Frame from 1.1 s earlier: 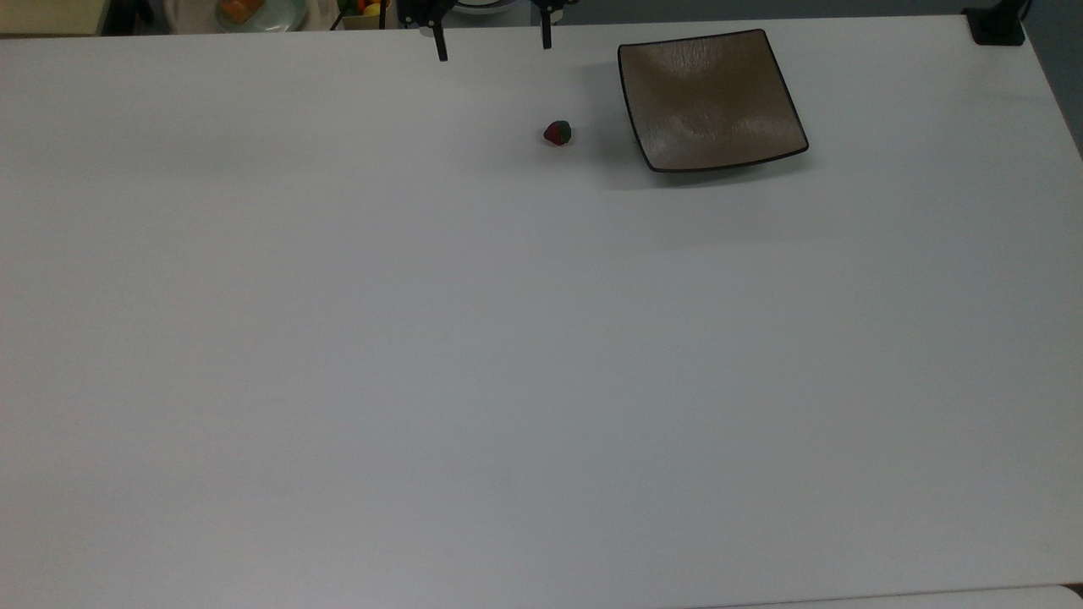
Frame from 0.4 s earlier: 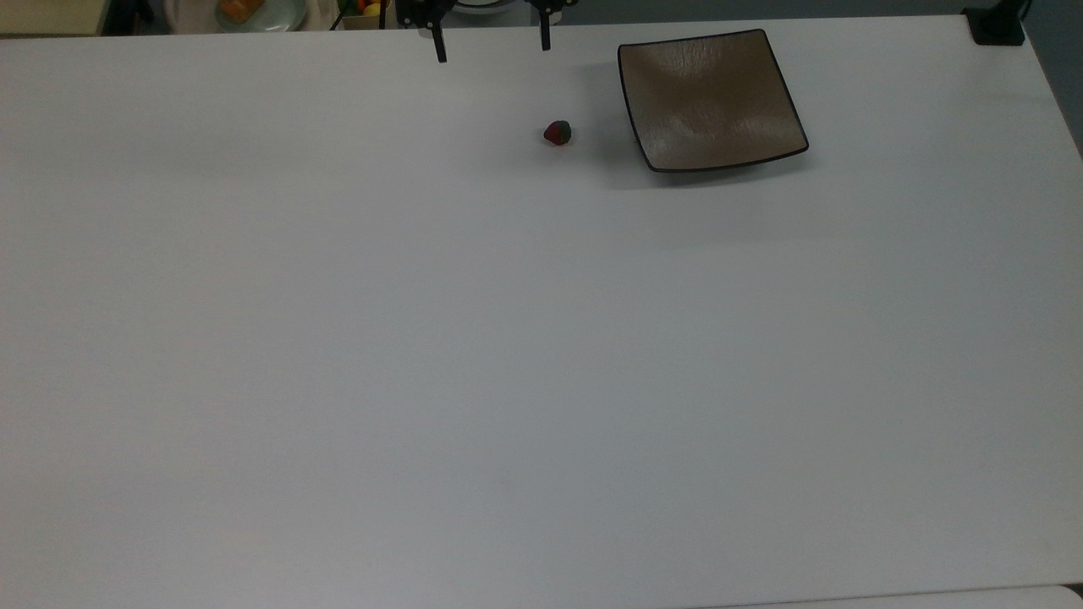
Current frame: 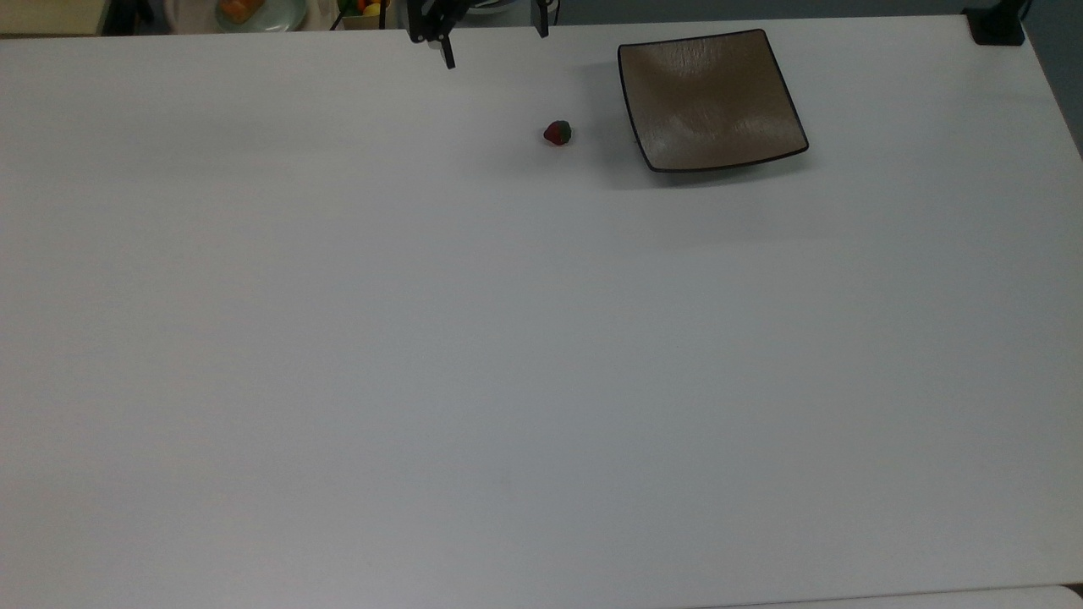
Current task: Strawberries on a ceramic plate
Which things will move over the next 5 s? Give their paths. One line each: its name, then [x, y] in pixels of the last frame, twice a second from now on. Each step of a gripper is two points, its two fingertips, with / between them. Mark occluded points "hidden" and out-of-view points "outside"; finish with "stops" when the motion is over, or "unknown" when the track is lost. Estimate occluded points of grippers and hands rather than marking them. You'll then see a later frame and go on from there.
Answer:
small red strawberry: [557, 132] [557, 132] [557, 132] [557, 132] [557, 132] [557, 132] [557, 132] [560, 131] [556, 114] [548, 70] [566, 20]
gripper: [455, 57]/[539, 31] [479, 68]/[549, 28] [500, 73]/[562, 32] [505, 83]/[563, 42] [523, 118]/[575, 80] [538, 140]/[585, 104] [549, 144]/[584, 115] [559, 138]/[574, 125] [557, 125]/[573, 112] [539, 77]/[558, 64] [554, 25]/[577, 13]

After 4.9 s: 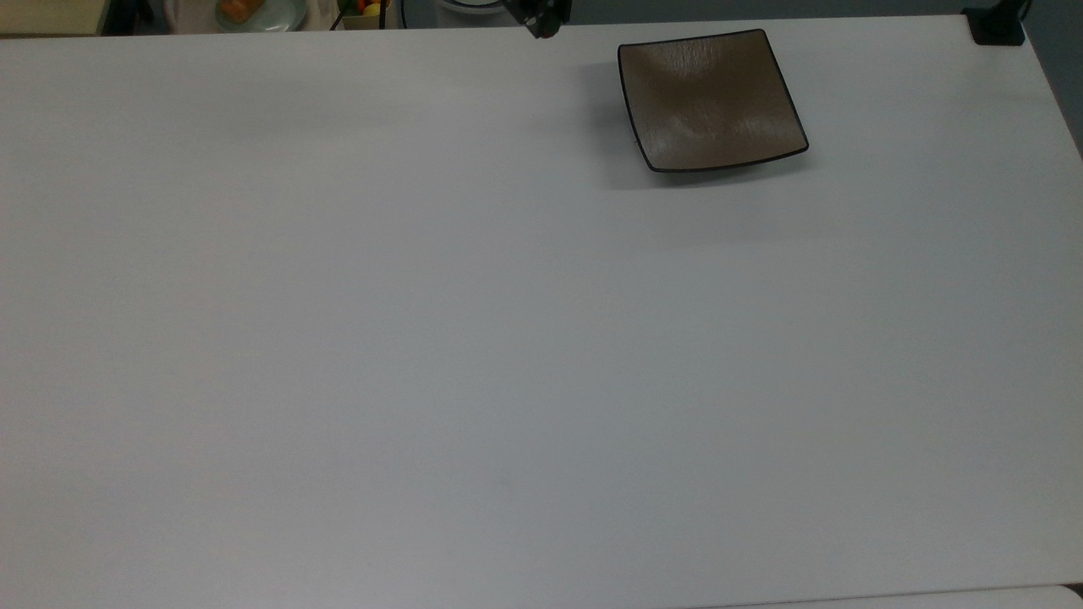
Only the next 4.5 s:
small red strawberry: [543, 25] [637, 8] [683, 21] [707, 83] [714, 103] stops
gripper: [538, 30]/[561, 18] [632, 9]/[655, 0] [676, 26]/[700, 18] [699, 87]/[722, 83] [710, 110]/[732, 105] [708, 113]/[733, 108] [702, 113]/[767, 98] [683, 68]/[760, 55] [559, 21]/[650, 23] [489, 39]/[580, 33]

